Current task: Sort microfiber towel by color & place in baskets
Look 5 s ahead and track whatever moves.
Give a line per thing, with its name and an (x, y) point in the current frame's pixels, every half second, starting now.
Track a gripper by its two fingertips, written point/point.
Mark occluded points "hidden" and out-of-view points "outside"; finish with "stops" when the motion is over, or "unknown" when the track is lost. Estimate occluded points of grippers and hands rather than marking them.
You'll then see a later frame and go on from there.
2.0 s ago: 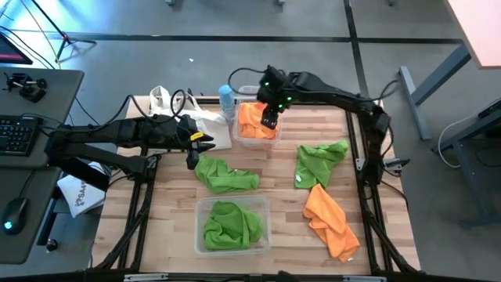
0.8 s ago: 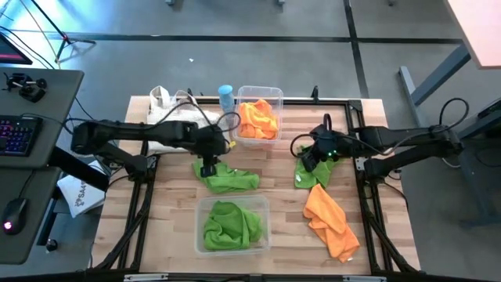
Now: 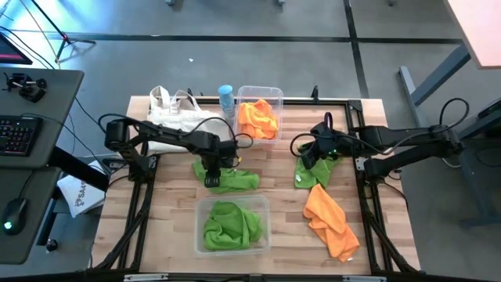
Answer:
green microfiber towel: (224, 176) (224, 176) (224, 176) (224, 176) (224, 176) (225, 174) (226, 180) (227, 191) (228, 203) (230, 211) (232, 219)
robot's left gripper: (216, 173)/(216, 177) (215, 170)/(215, 170) (215, 160)/(215, 160) (215, 164)/(215, 170) (215, 169)/(215, 175) (214, 168)/(214, 168) (209, 161)/(209, 161) (212, 159)/(212, 159) (221, 193)/(221, 193) (234, 216)/(234, 216) (232, 225)/(232, 225)

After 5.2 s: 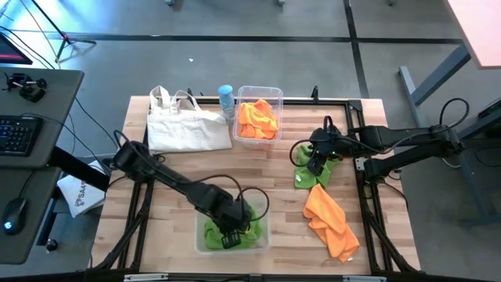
green microfiber towel: (317, 164) (317, 164) (317, 164) (317, 164) (317, 164) (316, 164) (311, 163) (306, 162) (296, 152) (272, 166) (239, 197)
robot's left gripper: (232, 227)/(232, 227) (232, 224)/(233, 227) (232, 215)/(233, 219) (229, 182)/(230, 187) (219, 151)/(220, 156) (207, 144)/(208, 148) (206, 138)/(207, 143) (215, 136)/(216, 140) (230, 145)/(230, 150) (229, 145)/(229, 149) (222, 148)/(222, 153)
robot's right gripper: (305, 154)/(308, 149) (305, 154)/(308, 149) (305, 154)/(308, 149) (312, 155)/(316, 151) (327, 156)/(333, 154) (322, 164)/(328, 164) (319, 170)/(328, 171) (312, 166)/(313, 166) (308, 140)/(308, 140) (285, 156)/(285, 156) (254, 187)/(254, 187)

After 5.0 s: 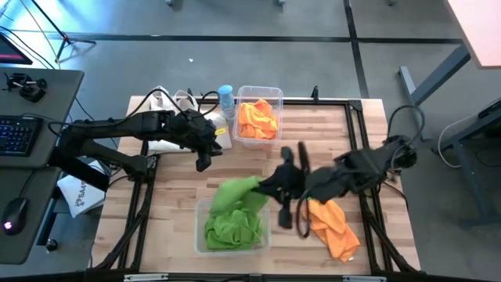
green microfiber towel: (239, 197) (227, 218) (233, 222) stops
orange microfiber towel: (330, 224) (330, 224) (330, 224) (330, 224) (330, 224) (330, 224) (330, 224) (328, 219) (323, 207) (317, 195) (301, 166)
robot's left gripper: (222, 148)/(222, 153) (211, 145)/(211, 150) (207, 146)/(207, 151) (206, 146)/(206, 151) (206, 146)/(206, 151) (206, 146)/(206, 151) (206, 146)/(206, 151) (206, 146)/(206, 151) (206, 146)/(206, 151) (206, 143)/(207, 148) (207, 137)/(208, 141)
robot's right gripper: (254, 187)/(254, 187) (243, 207)/(243, 207) (244, 216)/(244, 216) (242, 221)/(242, 221) (239, 226)/(241, 222) (243, 216)/(246, 209) (288, 214)/(294, 209) (319, 236)/(325, 232) (325, 229)/(331, 226) (326, 209)/(326, 209) (320, 158)/(320, 158)

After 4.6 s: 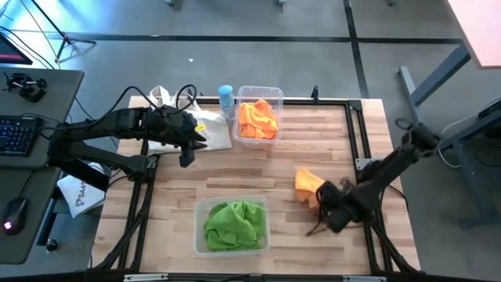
orange microfiber towel: (316, 193) (298, 160) (279, 127) (262, 113) (256, 116) stops
robot's left gripper: (206, 141)/(207, 146) (208, 137)/(210, 142) (216, 134)/(216, 139) (204, 141)/(205, 145) (198, 150)/(198, 152) (195, 152)/(196, 155) (196, 153)/(196, 156) stops
robot's right gripper: (323, 200)/(323, 199) (319, 152)/(319, 152) (298, 116)/(298, 116) (263, 99)/(263, 99) (258, 114)/(258, 114) (257, 118)/(257, 118) (258, 119)/(258, 119) (259, 120)/(259, 120) (258, 116)/(260, 114) (271, 112)/(273, 106) (279, 128)/(279, 127)

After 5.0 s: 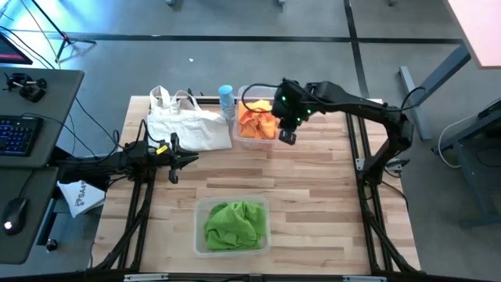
robot's right gripper: (279, 128)/(279, 127) (282, 139)/(282, 139) (289, 163)/(289, 163) (301, 168)/(301, 168) (311, 168)/(311, 168) (317, 161)/(317, 161) (316, 163)/(316, 163) stops

